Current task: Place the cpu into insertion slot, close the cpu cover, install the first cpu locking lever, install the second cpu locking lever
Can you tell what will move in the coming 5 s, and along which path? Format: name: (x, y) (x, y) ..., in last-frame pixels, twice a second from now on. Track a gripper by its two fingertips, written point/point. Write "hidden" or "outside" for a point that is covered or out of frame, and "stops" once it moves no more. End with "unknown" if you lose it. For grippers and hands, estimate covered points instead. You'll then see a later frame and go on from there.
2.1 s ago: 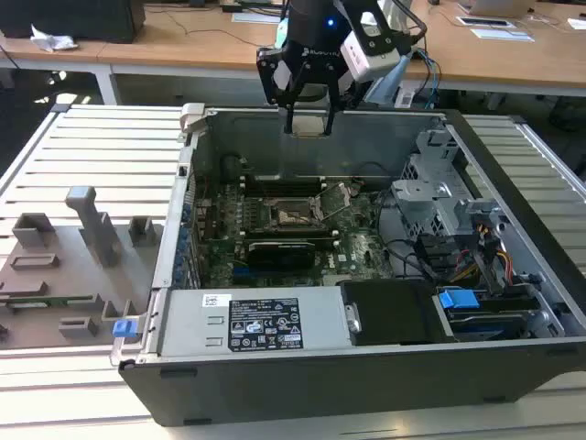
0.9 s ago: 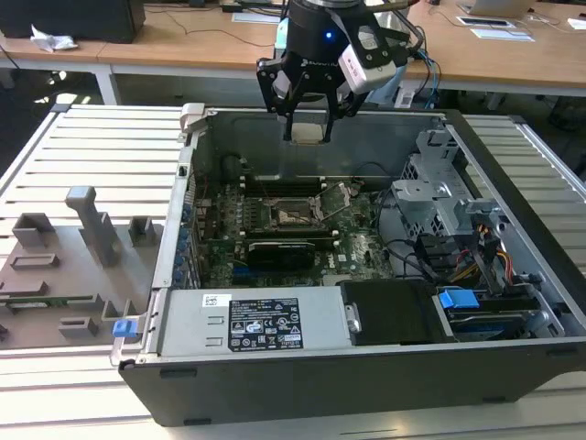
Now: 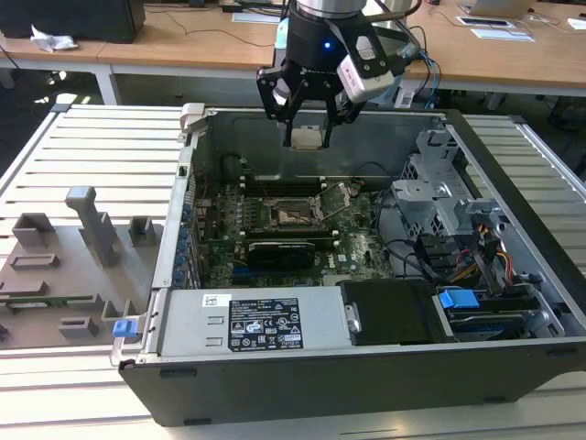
silver square CPU: (306, 138) (305, 142) (305, 146) (305, 149) (305, 151) (304, 154) (304, 157) (303, 160) (303, 163) (303, 166) (302, 170)
gripper: (322, 146)/(290, 144) (321, 150)/(290, 149) (321, 154)/(289, 153) (320, 156)/(289, 155) (320, 159)/(289, 158) (319, 161)/(289, 160) (319, 164)/(289, 163) (319, 167)/(289, 166) (318, 170)/(288, 169) (318, 172)/(288, 171) (317, 178)/(288, 177)

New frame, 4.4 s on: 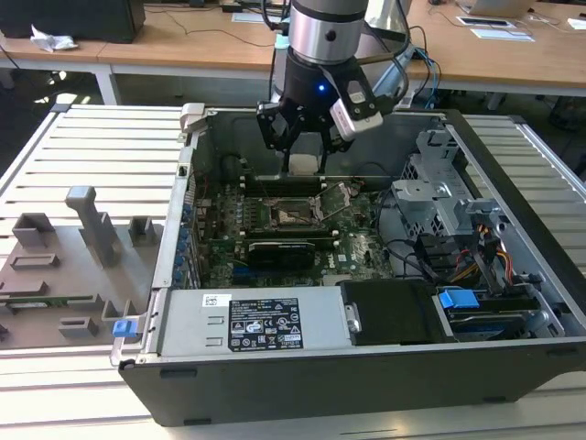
silver square CPU: (303, 165) (303, 169) (302, 174) (301, 178) (302, 180) (303, 182) (303, 184) (302, 187) (302, 189) stops
gripper: (318, 172)/(288, 171) (317, 177)/(288, 176) (316, 182)/(287, 181) (316, 185)/(287, 184) (317, 184)/(289, 183) (317, 187)/(289, 187) (316, 190)/(289, 189) (316, 192)/(289, 192) (316, 195)/(288, 195) stops

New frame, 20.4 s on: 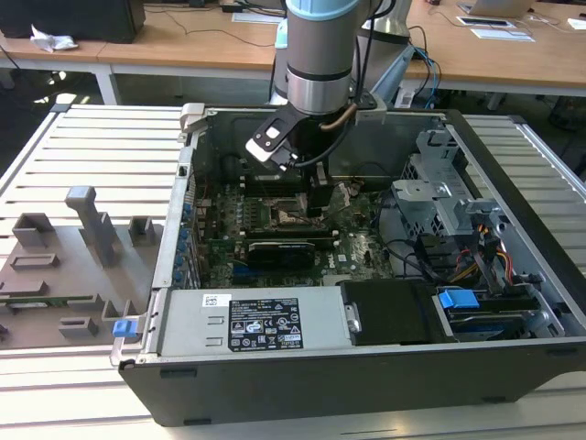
silver square CPU: (311, 202) (311, 202) (311, 200) (310, 199) (306, 198) (301, 197) (293, 198) (291, 199) stops
gripper: (313, 216)/(308, 196) (313, 216)/(309, 197) (313, 216)/(309, 196) (312, 212)/(308, 193) (309, 211)/(305, 192) (301, 211)/(298, 192) (295, 211)/(292, 192) (289, 211)/(286, 192) (288, 212)/(285, 193) (286, 214)/(283, 195) (291, 215)/(288, 197)

